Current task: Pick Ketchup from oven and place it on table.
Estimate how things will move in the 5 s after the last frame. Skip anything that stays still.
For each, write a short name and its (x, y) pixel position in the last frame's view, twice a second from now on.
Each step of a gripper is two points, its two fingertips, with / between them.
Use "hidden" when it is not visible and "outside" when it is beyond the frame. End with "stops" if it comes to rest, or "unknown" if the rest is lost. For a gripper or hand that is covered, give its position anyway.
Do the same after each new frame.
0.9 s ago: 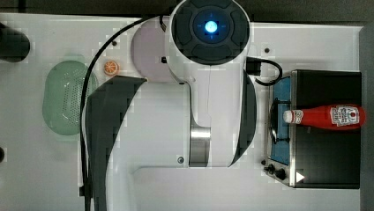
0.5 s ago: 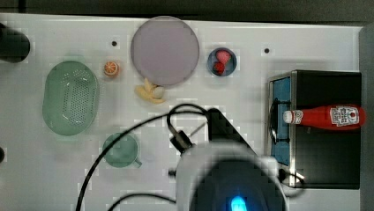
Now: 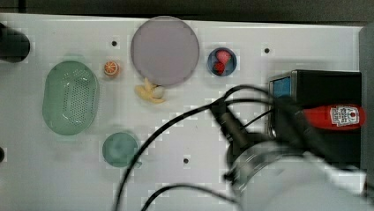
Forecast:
red ketchup bottle: (327, 117) (327, 117) (327, 117) (326, 117) (327, 116) (332, 115) (337, 113) (333, 110) (276, 98) hidden hidden
gripper: (247, 155)/(220, 114) (294, 153)/(283, 116) (338, 157)/(336, 122) (347, 143)/(344, 112) (334, 129)/(334, 100) (340, 135)/(342, 108) (347, 132)/(349, 110) (347, 127)/(344, 103) (301, 96)/(290, 71) (206, 97)/(189, 78) (184, 107)/(170, 92)

